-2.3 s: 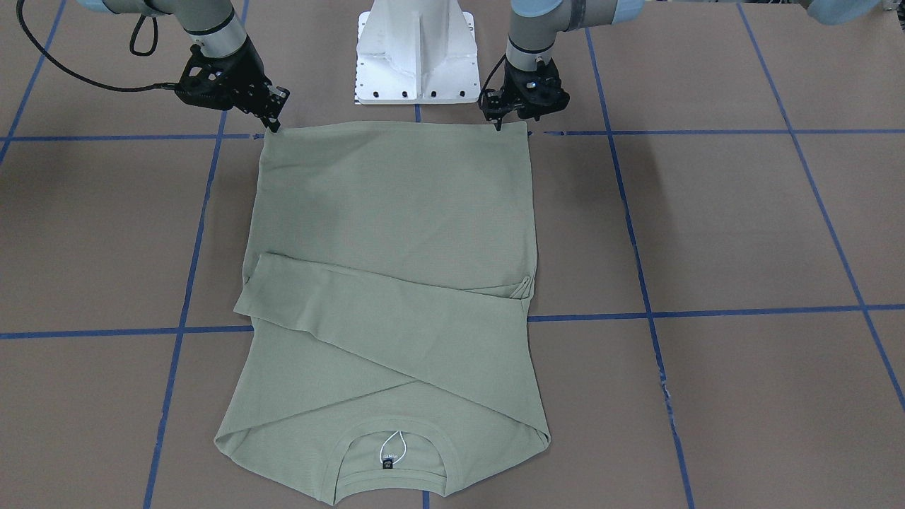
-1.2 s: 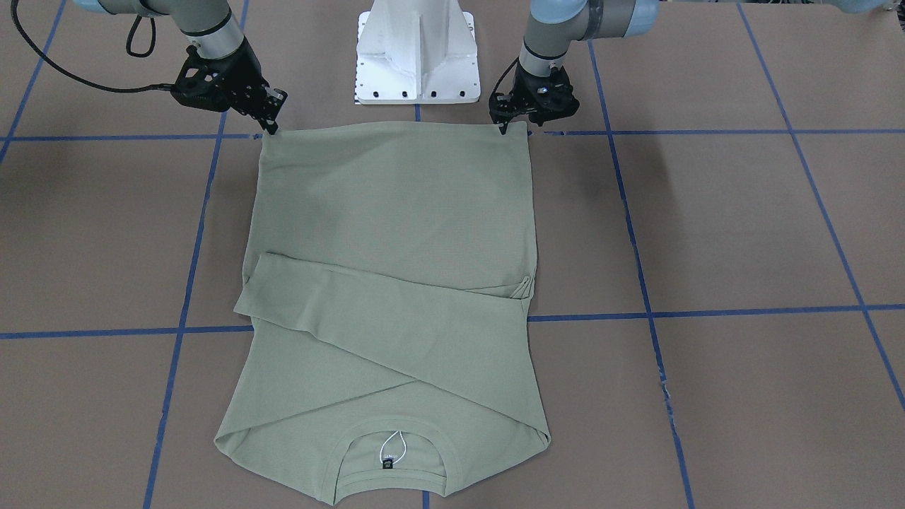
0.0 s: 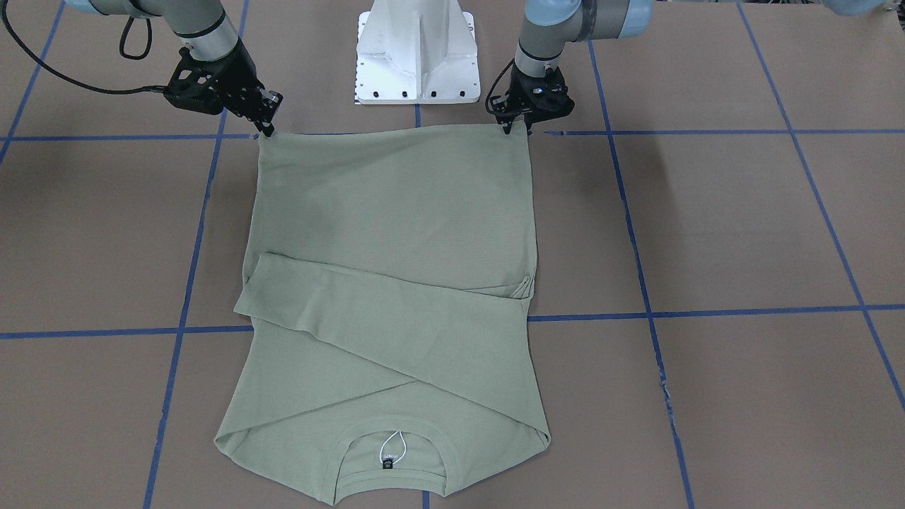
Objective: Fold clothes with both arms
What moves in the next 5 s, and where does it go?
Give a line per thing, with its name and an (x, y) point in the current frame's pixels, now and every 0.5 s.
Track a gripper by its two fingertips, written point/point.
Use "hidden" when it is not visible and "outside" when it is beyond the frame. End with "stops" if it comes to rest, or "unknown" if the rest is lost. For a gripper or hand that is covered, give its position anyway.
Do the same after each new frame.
sage green long-sleeve shirt: (390, 310) (390, 310) (390, 307) (390, 304) (400, 265) (410, 227) (418, 207) (420, 234) (423, 260) (424, 273) (424, 276)
robot's left gripper: (526, 127)/(506, 131) (520, 127)/(509, 129) (512, 124)/(510, 124) (514, 96)/(512, 96) (524, 67)/(522, 67) (530, 18)/(528, 19) (532, 4)/(530, 4) (546, 44)/(544, 45) (561, 116)/(559, 117) (576, 201)/(574, 202) (582, 261)/(580, 262)
robot's right gripper: (271, 135)/(269, 134) (270, 135)/(268, 135) (269, 136)/(267, 136) (267, 124)/(266, 124) (268, 92)/(266, 91) (274, 36)/(272, 36) (272, 21)/(270, 21) (265, 69)/(264, 69) (269, 151)/(267, 151) (275, 223)/(273, 222) (270, 279)/(268, 278)

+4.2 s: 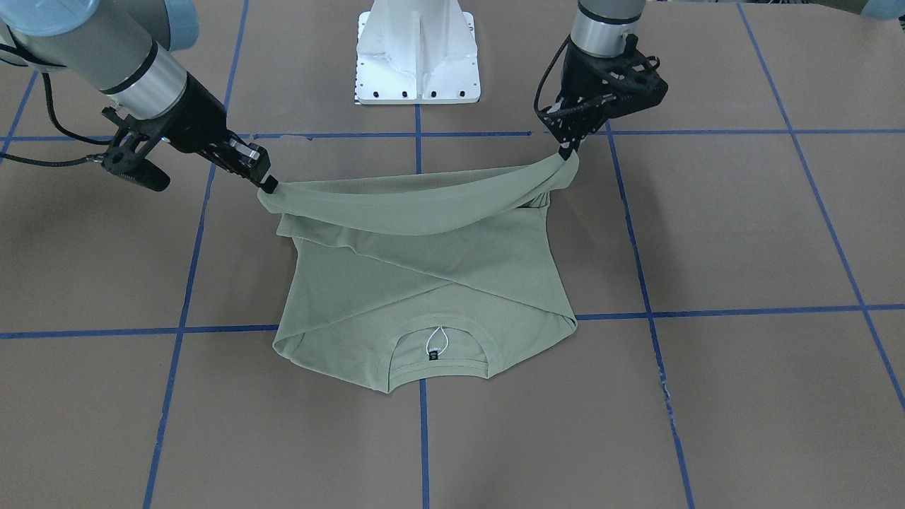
robot's left gripper: (567, 155)/(565, 155) (579, 232)/(577, 233) (585, 272)/(583, 273) (586, 280)/(584, 281) (576, 303)/(574, 304) (581, 310)/(579, 311) (585, 312)/(583, 314) (587, 314)/(585, 315) (585, 314)/(582, 315) (599, 303)/(567, 320) (599, 287)/(554, 306)
robot's right gripper: (273, 186)/(272, 186) (274, 250)/(272, 249) (268, 302)/(266, 301) (270, 317)/(268, 317) (280, 319)/(278, 318) (278, 325)/(276, 324) (266, 337)/(264, 336) (264, 344)/(263, 343) (272, 343)/(269, 341) (286, 346)/(259, 331) (304, 305)/(263, 288)

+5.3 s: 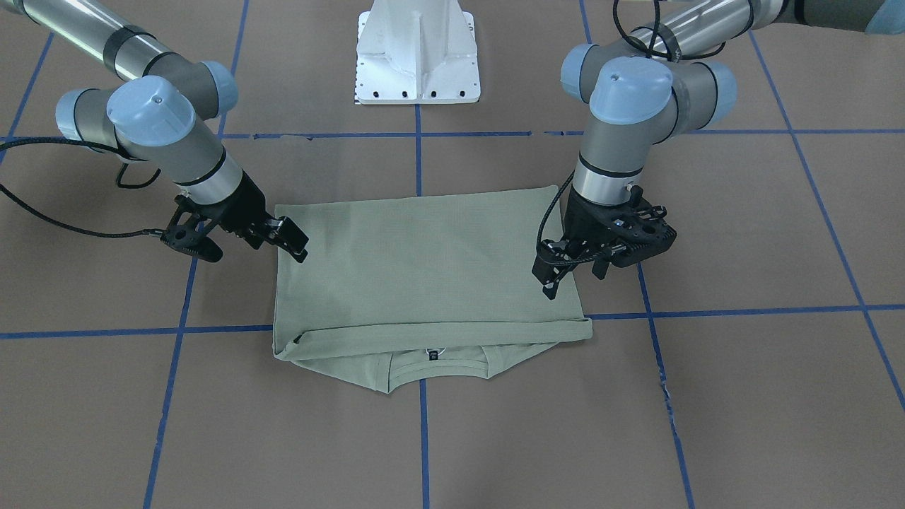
sage green long-sleeve shirt: (427, 283) (427, 283) (427, 283) (427, 283) (427, 283) (425, 282) (391, 254) (365, 228) (353, 211) (345, 199) (345, 199)
robot's left gripper: (595, 277)/(549, 295) (593, 273)/(548, 290) (594, 273)/(548, 290) (594, 273)/(548, 290) (593, 273)/(547, 290) (593, 273)/(547, 289) (593, 272)/(547, 288) (597, 266)/(552, 282) (589, 257)/(543, 270) (541, 208)/(495, 215) (500, 165)/(460, 174)
robot's right gripper: (302, 258)/(262, 246) (303, 233)/(263, 222) (312, 225)/(272, 216) (314, 224)/(275, 216) (301, 224)/(291, 222) (292, 218)/(290, 217) (274, 170)/(272, 170) (270, 105)/(268, 105) (284, 80)/(266, 78) (293, 101)/(255, 96) (276, 129)/(240, 125)

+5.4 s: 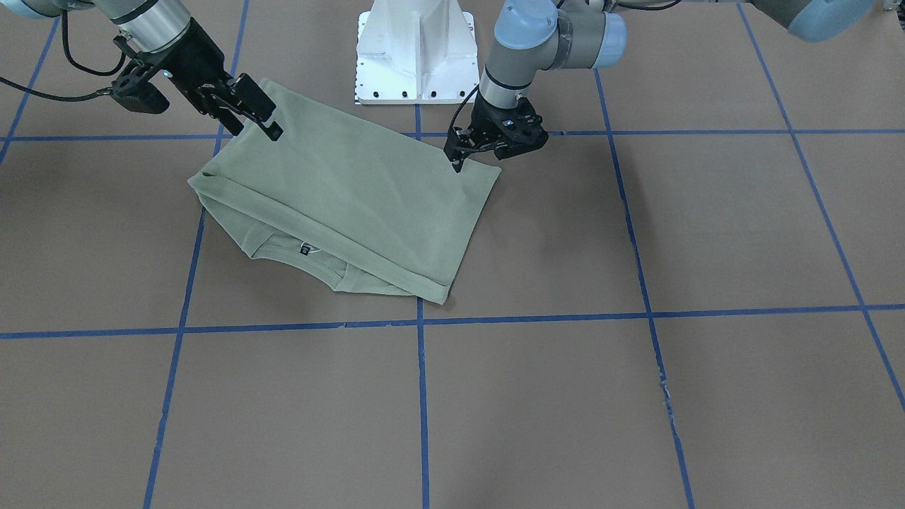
sage green long-sleeve shirt: (345, 199) (345, 199) (348, 201) (352, 203) (360, 210) (389, 235) (417, 261) (418, 286) (422, 305) (427, 311) (427, 311)
robot's left gripper: (496, 158)/(457, 169) (498, 165)/(461, 177) (496, 169)/(465, 180) (484, 175)/(479, 177) (504, 194)/(500, 196) (525, 247)/(521, 249) (545, 305)/(541, 307) (522, 362)/(518, 364) (511, 408)/(505, 409) (541, 420)/(497, 427) (575, 389)/(521, 394)
robot's right gripper: (278, 138)/(242, 134) (278, 139)/(242, 135) (277, 139)/(241, 135) (275, 139)/(239, 135) (267, 139)/(231, 135) (255, 142)/(221, 137) (252, 143)/(219, 138) (250, 148)/(217, 142) (250, 146)/(217, 141) (251, 155)/(216, 149) (267, 174)/(225, 170)

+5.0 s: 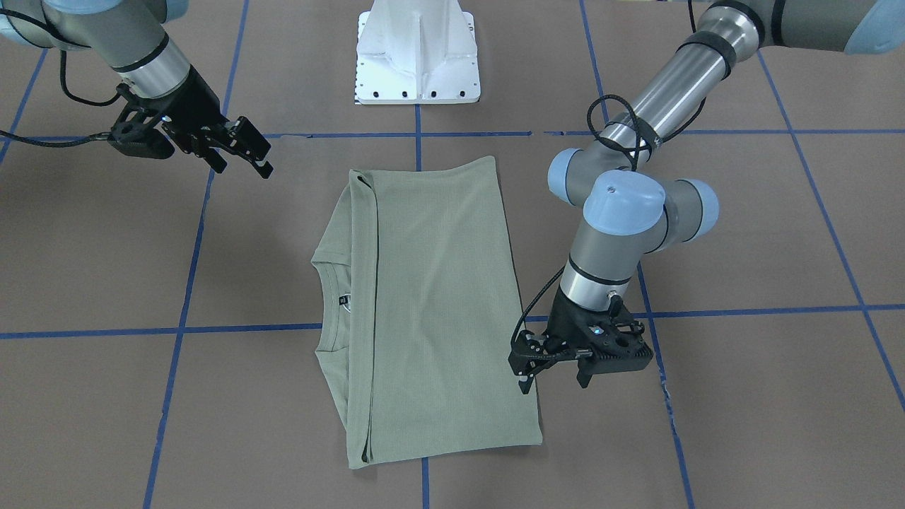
robot's left gripper: (577, 384)/(523, 389) (603, 316)/(549, 316) (617, 283)/(564, 280) (623, 280)/(571, 278) (624, 279)/(573, 278) (623, 279)/(572, 278) (621, 278)/(570, 277) (618, 278)/(567, 276) (606, 274)/(556, 271) stops
robot's right gripper: (269, 175)/(227, 171) (330, 188)/(279, 187) (358, 187)/(308, 198) (390, 188)/(344, 202) (389, 190)/(345, 202) (382, 190)/(339, 202) (379, 193)/(336, 204) (370, 198)/(326, 208) (325, 203)/(278, 215) (320, 209)/(270, 221) (369, 221)/(322, 236)

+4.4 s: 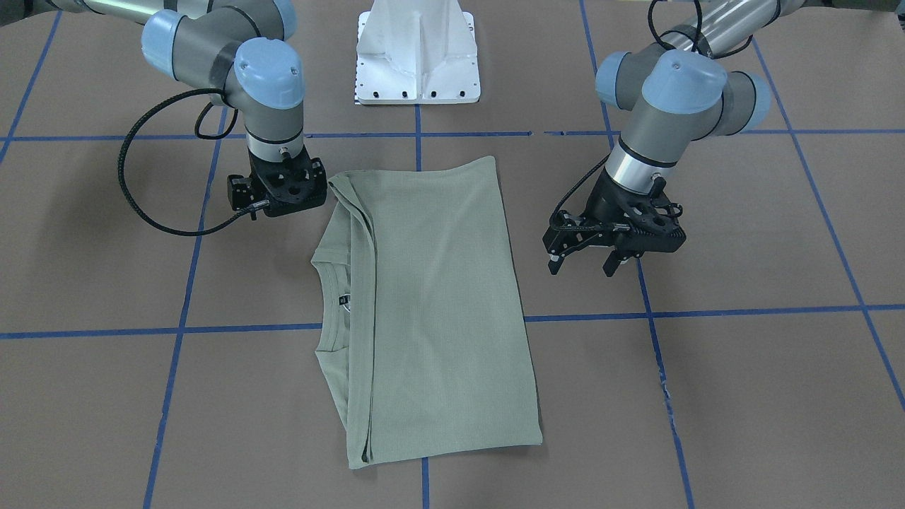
robot's left gripper: (603, 274)/(553, 271) (604, 274)/(554, 271) (605, 274)/(555, 271) (604, 274)/(554, 271) (603, 274)/(553, 272) (603, 274)/(553, 272) (602, 274)/(551, 271) (601, 274)/(551, 271) (599, 273)/(548, 269) (592, 271)/(542, 264) (587, 267)/(536, 257)
robot's right gripper: (306, 205)/(257, 217) (360, 219)/(312, 234) (376, 218)/(331, 234) (372, 220)/(328, 235) (369, 221)/(325, 236) (363, 223)/(319, 238) (341, 233)/(295, 246) (308, 231)/(259, 243) (328, 242)/(277, 255) (348, 268)/(295, 281) (353, 314)/(301, 328)

